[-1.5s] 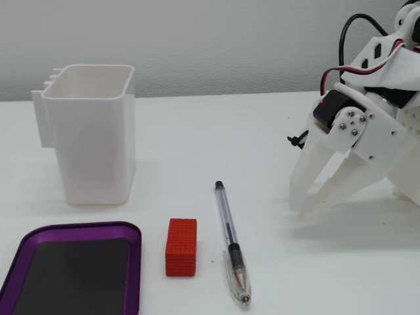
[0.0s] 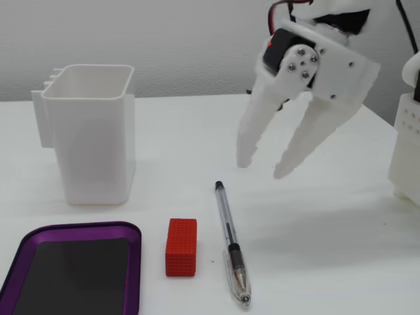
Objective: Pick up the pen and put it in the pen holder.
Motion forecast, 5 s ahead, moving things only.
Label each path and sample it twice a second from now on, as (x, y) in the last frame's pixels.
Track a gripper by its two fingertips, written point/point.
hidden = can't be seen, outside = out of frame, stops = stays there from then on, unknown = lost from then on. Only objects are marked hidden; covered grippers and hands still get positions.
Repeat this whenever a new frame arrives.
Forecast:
clear pen with black grip: (232, 243) (232, 243) (232, 243) (232, 243) (235, 243) (248, 242) (257, 226) (176, 123) (73, 0) (37, 7) (16, 32)
white robot gripper: (243, 166)/(277, 177) (228, 192)/(273, 201) (213, 219)/(270, 225) (205, 230)/(261, 235) (218, 235)/(263, 239) (233, 235)/(260, 237) (245, 220)/(264, 223) outside outside (33, 2)/(34, 11) (8, 28)/(9, 38)

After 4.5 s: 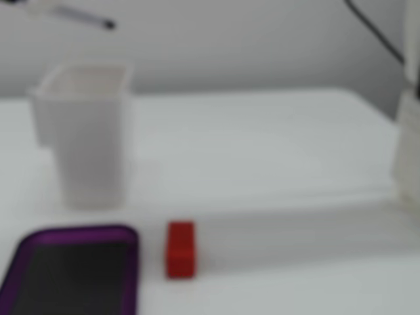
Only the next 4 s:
clear pen with black grip: (37, 7) (16, 32) (25, 23) (38, 41) (61, 90) (70, 109) stops
white robot gripper: (33, 2)/(34, 11) (8, 28)/(9, 38) (19, 19)/(20, 29) (21, 16)/(22, 28) outside outside (285, 66)/(312, 89) (290, 129)/(311, 145) (296, 212)/(308, 221)

